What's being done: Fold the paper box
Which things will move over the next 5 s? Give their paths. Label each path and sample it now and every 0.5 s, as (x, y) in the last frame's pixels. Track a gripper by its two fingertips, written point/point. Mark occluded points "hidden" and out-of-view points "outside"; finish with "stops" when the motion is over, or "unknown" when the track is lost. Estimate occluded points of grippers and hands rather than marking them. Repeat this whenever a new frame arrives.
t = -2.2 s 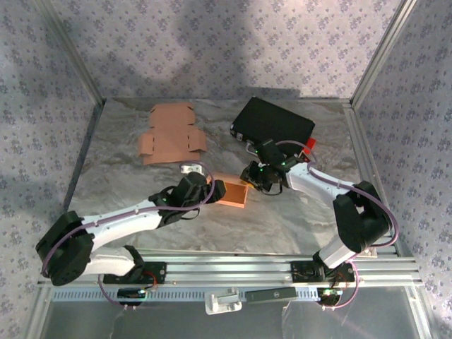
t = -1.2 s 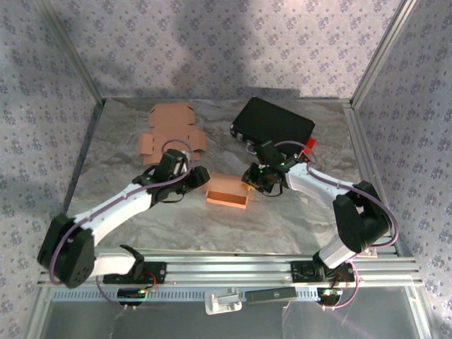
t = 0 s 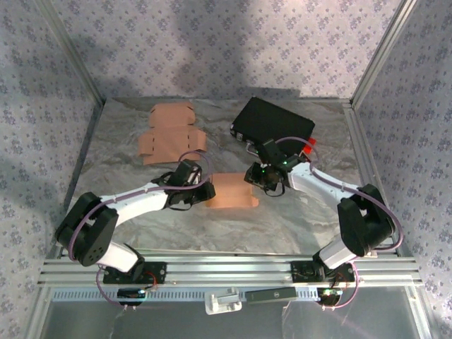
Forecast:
brown cardboard box: (231, 191) (231, 191) (231, 191) (231, 190) (230, 188) (229, 186) (227, 184) (232, 179) (237, 182) (240, 184) (243, 195)
robot's left gripper: (205, 196)/(213, 193) (207, 196)/(212, 194) (208, 195)/(212, 193) (209, 193)/(211, 193) (208, 192)/(209, 192) (207, 193)/(207, 192) (192, 190)/(204, 187) (209, 190)/(221, 203) (217, 184)/(225, 198) (226, 185)/(229, 193) (228, 196)/(230, 204)
robot's right gripper: (248, 180)/(255, 183) (247, 185)/(253, 187) (247, 189)/(252, 190) (247, 186)/(260, 192) (241, 185)/(254, 191) (235, 183)/(245, 190) (234, 179)/(240, 185) (238, 175)/(244, 183) (243, 178)/(249, 187) (247, 176)/(254, 189) (268, 162)/(278, 175)

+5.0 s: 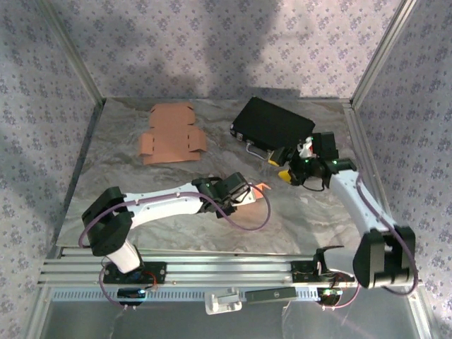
brown cardboard box: (243, 195) (237, 198) (236, 197) (235, 196) (234, 196) (234, 196) (234, 195) (233, 195) (232, 194) stops
robot's left gripper: (228, 197)/(230, 205) (221, 201)/(223, 209) (221, 199)/(223, 208) (220, 198)/(223, 207) (220, 197)/(223, 206) (220, 197)/(223, 206) (220, 197)/(223, 206) (217, 188)/(223, 200) (215, 191)/(220, 202) (215, 191)/(220, 200) (213, 184)/(222, 195)
robot's right gripper: (269, 161)/(278, 174) (264, 189)/(278, 193) (256, 196)/(272, 197) (258, 188)/(273, 190) (259, 182)/(270, 180) (254, 181)/(262, 178) (255, 182)/(259, 180) (256, 181)/(257, 180) stops

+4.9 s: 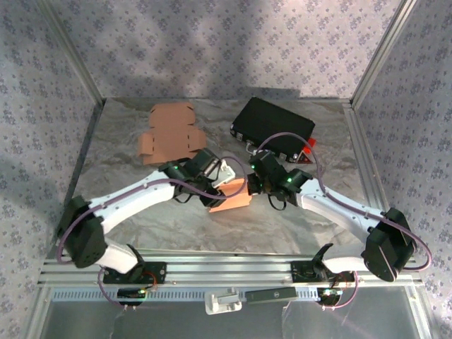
robot's left gripper: (213, 187)/(221, 198) (211, 183)/(219, 192) (198, 187)/(205, 191) (206, 191)/(208, 192) (208, 193)/(208, 193) (210, 196)/(213, 196) (210, 196)/(214, 196) (209, 195)/(212, 196) stops

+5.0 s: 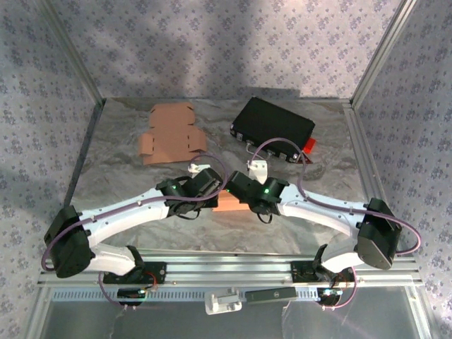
robot's left gripper: (211, 195)/(211, 195) (211, 197)/(211, 197) (210, 197)/(210, 197) (207, 199)/(208, 199) (209, 199)/(209, 199) (210, 199)/(210, 199) (210, 199)/(210, 199) (207, 199)/(214, 199) (199, 187)/(210, 183) (207, 195)/(214, 192) (208, 196)/(214, 193)
robot's right gripper: (254, 188)/(254, 188) (255, 190)/(255, 190) (250, 193)/(259, 192) (245, 190)/(264, 195) (240, 183)/(250, 203) (247, 183)/(251, 204) (243, 187)/(247, 202) stops

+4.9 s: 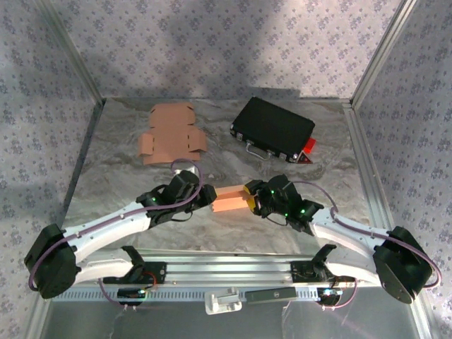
robot's right gripper: (245, 188)/(248, 200) (245, 189)/(248, 200) (246, 190)/(248, 200) (246, 190)/(249, 200) (251, 189)/(255, 202) (254, 188)/(259, 199) (254, 191)/(257, 197) (255, 193)/(256, 195) (255, 193)/(256, 194) (236, 191)/(246, 209) (226, 179)/(232, 199)

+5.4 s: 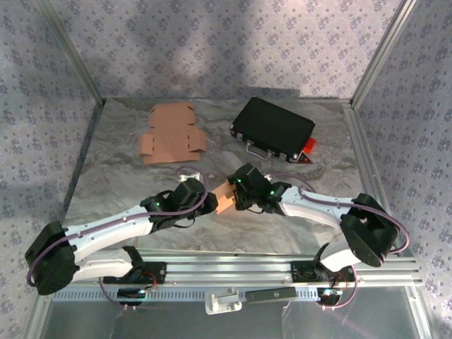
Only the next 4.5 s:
brown cardboard box: (230, 194) (233, 198) (237, 202) (239, 204) (242, 203) (254, 199) (278, 194) (293, 192) (296, 190) (297, 190)
robot's left gripper: (212, 202)/(216, 201) (209, 194)/(215, 193) (208, 196)/(214, 195) (189, 203)/(195, 202) (161, 214)/(166, 212) (162, 213)/(168, 212) (166, 213)/(172, 211) (169, 212)/(176, 210) (154, 183)/(159, 174) (142, 166)/(143, 157)
robot's right gripper: (229, 182)/(233, 198) (236, 189)/(240, 200) (251, 201)/(257, 216) (214, 197)/(234, 197) (219, 212)/(233, 201) (238, 209)/(251, 201) (268, 196)/(281, 192) (264, 187)/(280, 185) (234, 190)/(251, 190) (231, 194)/(248, 194)

